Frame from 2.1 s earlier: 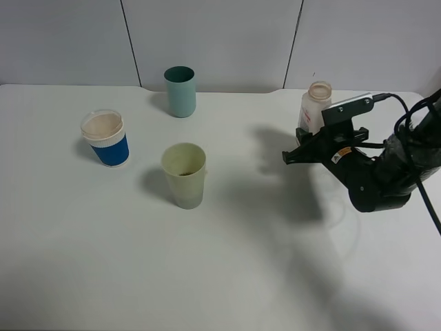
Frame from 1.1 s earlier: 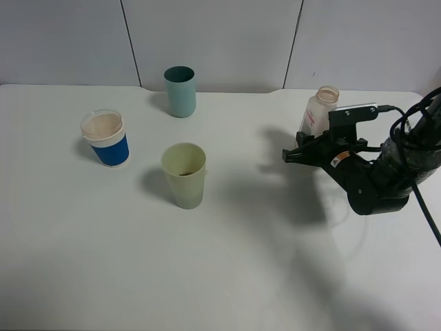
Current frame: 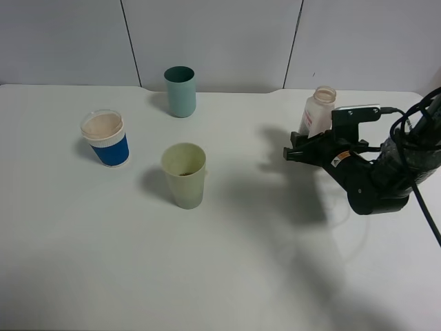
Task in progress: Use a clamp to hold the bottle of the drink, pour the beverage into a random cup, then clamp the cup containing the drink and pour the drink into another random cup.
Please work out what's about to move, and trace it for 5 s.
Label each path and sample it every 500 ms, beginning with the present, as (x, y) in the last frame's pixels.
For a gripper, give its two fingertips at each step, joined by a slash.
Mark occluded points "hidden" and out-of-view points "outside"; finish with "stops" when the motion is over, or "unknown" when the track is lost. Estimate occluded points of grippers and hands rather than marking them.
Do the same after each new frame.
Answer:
right gripper: (293, 136)/(333, 131) (295, 129)/(338, 125) (300, 123)/(345, 121) (312, 123)/(362, 122) (325, 118)/(378, 118) (339, 103)/(387, 100) (353, 88)/(397, 81) (359, 92)/(404, 83) outside outside outside

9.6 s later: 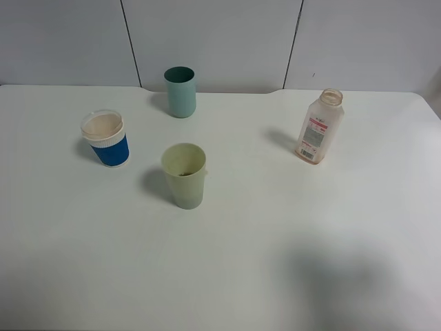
left gripper: outside outside outside outside outside (51, 106)/(31, 95) (88, 132)/(57, 115) (125, 166)/(82, 143) (123, 199)/(82, 176) (132, 216)/(92, 194) (140, 218)/(103, 197)

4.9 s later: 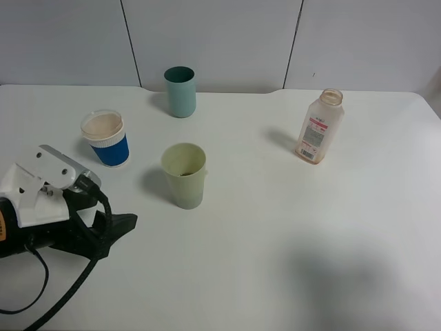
pale green cup: (185, 176) (185, 176) (185, 176) (185, 176) (185, 176) (185, 176) (186, 176) (188, 175) (191, 175) stops
left gripper: (136, 219)/(99, 197) (151, 218)/(115, 197) (161, 225)/(127, 204) (164, 226)/(130, 205) (174, 212)/(140, 191) (183, 204)/(149, 184) (191, 198)/(158, 178) (200, 197)/(166, 177) (209, 196)/(175, 176) (215, 195)/(181, 176) (216, 193)/(181, 176)

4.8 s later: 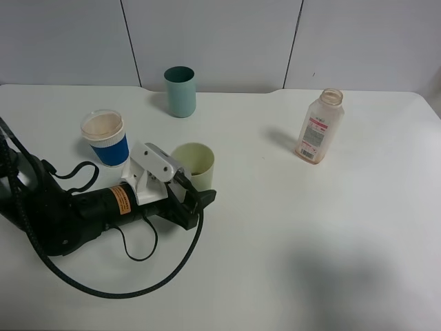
pale green cup: (193, 174) (195, 174) (196, 173) (180, 173) (152, 173) (122, 173) (86, 169) (55, 160) (30, 140) (20, 113) (12, 90)
left gripper: (215, 194)/(181, 176) (217, 192)/(183, 176) (220, 190)/(185, 175) (204, 189)/(168, 176) (175, 189)/(139, 176) (146, 187)/(108, 176) (113, 180)/(73, 171) (83, 170)/(42, 163) (60, 152)/(18, 145) (49, 126)/(9, 119) (41, 105)/(2, 97)

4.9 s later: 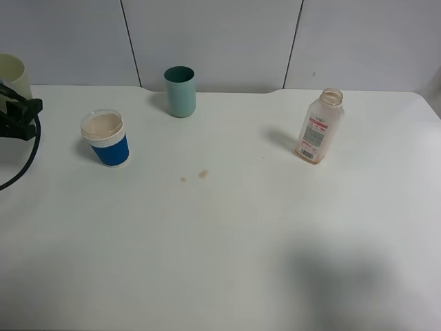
pale green cup: (11, 90) (15, 93) (22, 93) (30, 91) (34, 92) (43, 91) (52, 91) (55, 90) (56, 89) (56, 88) (57, 92)
left gripper: (41, 104)/(1, 97) (44, 111)/(7, 98) (49, 115)/(14, 97) (53, 115)/(20, 95) (56, 118)/(24, 95) (62, 117)/(34, 93) (68, 115)/(44, 90) (67, 116)/(48, 89) (63, 116)/(50, 88) (59, 117)/(52, 87) (58, 121)/(53, 90)

